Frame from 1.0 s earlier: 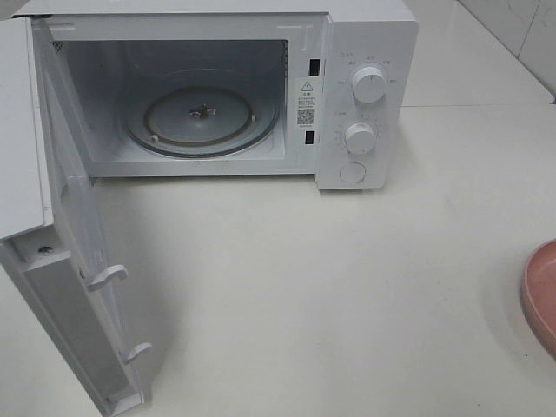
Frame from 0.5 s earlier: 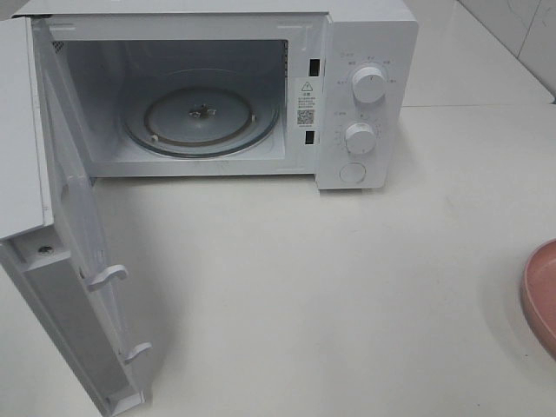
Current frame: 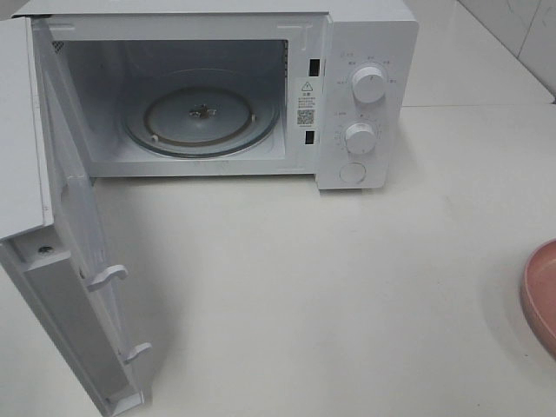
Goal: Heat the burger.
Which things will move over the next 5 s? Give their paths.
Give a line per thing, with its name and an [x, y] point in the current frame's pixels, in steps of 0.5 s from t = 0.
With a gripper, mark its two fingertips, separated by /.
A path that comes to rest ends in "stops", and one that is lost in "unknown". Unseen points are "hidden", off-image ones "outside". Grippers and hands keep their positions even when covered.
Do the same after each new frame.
white microwave door: [63, 213] [63, 213] [63, 213] [63, 213] [63, 213] [63, 213] [87, 201] [162, 150] [177, 112] [177, 108] [177, 104]
black robot gripper: outside outside outside outside outside outside outside [138, 152]/[146, 201] [208, 129]/[222, 173] [247, 109]/[267, 142] [283, 109]/[304, 139]

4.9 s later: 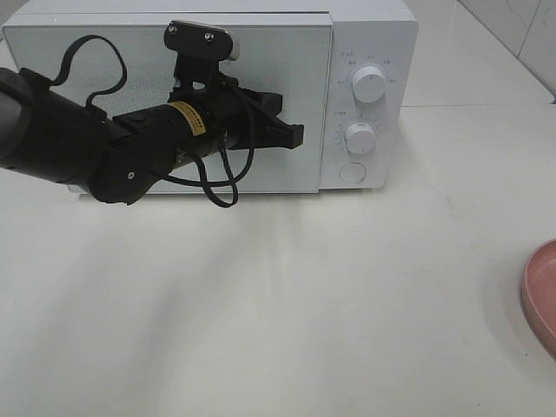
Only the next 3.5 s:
black robot gripper: [281, 103]/[301, 136] [294, 132]/[313, 155] [308, 161]/[324, 175] [242, 249]/[248, 279] [68, 210]/[79, 265] outside outside outside

